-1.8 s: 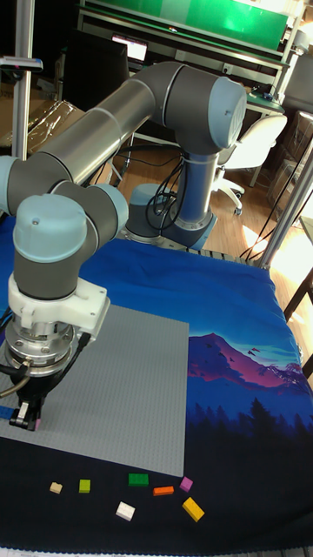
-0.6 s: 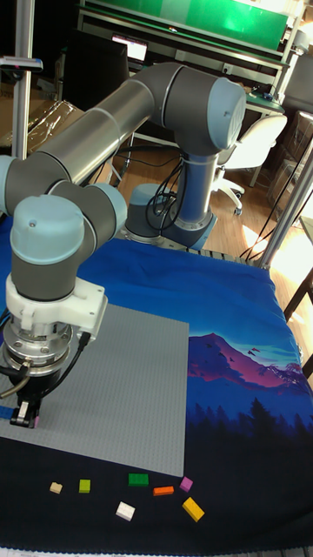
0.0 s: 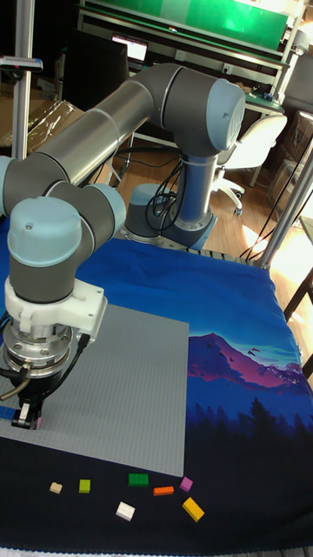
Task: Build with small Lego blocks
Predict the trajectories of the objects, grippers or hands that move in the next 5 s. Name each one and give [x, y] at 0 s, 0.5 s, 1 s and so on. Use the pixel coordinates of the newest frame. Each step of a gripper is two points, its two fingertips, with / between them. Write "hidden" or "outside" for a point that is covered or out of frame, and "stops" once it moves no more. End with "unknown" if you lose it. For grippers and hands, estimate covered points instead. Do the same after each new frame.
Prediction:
robot gripper: [29, 426]/[33, 417] [28, 428]/[32, 418] [27, 430]/[31, 420] [26, 431]/[30, 421] [26, 433]/[30, 419] [25, 435]/[31, 416] [24, 435]/[31, 414] [25, 431]/[29, 416] [25, 426]/[28, 418] [25, 428]/[28, 420] [25, 429]/[27, 422]

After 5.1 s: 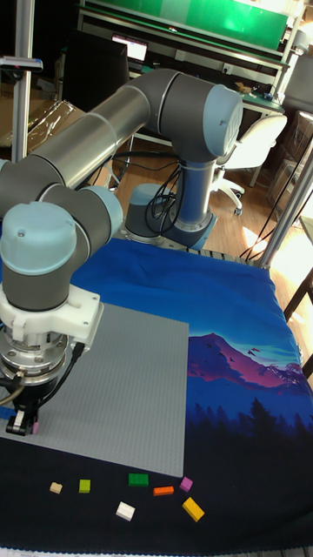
pink Lego brick: [28, 426] [27, 427] [27, 427] [27, 426] [27, 426] [27, 426] [26, 427] [25, 428] [22, 430] [19, 435] [15, 439]
gray Lego baseplate: [93, 381] [93, 382] [92, 382] [92, 382] [92, 382] [92, 381] [92, 381] [91, 382] [90, 384] [89, 388] [87, 391]
dark green Lego brick: [138, 480] [138, 480] [138, 480] [138, 480] [138, 480] [138, 480] [138, 480] [138, 480] [138, 481] [137, 485] [136, 489]
robot gripper: [25, 430]/[27, 422] [25, 430]/[27, 422] [24, 429]/[27, 422] [24, 429]/[26, 421] [23, 428]/[25, 421] [22, 429]/[25, 422] [22, 430]/[24, 423] [19, 432]/[22, 425] [16, 435]/[19, 427] [13, 441]/[16, 432] [9, 446]/[12, 437]

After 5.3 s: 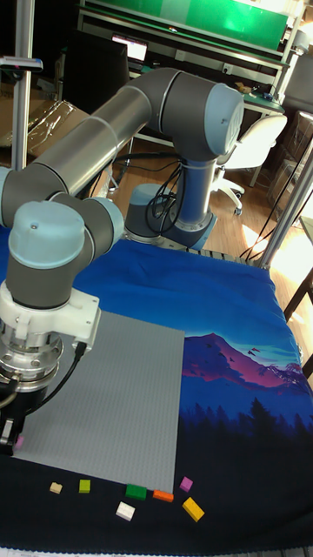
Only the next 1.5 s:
pink Lego brick: [13, 441] [15, 435] [16, 431] [16, 431]
gray Lego baseplate: [86, 393] [87, 389] stops
robot gripper: [6, 449]/[10, 440] [8, 440]/[11, 431] [9, 430]/[14, 423] [9, 420]/[19, 418]

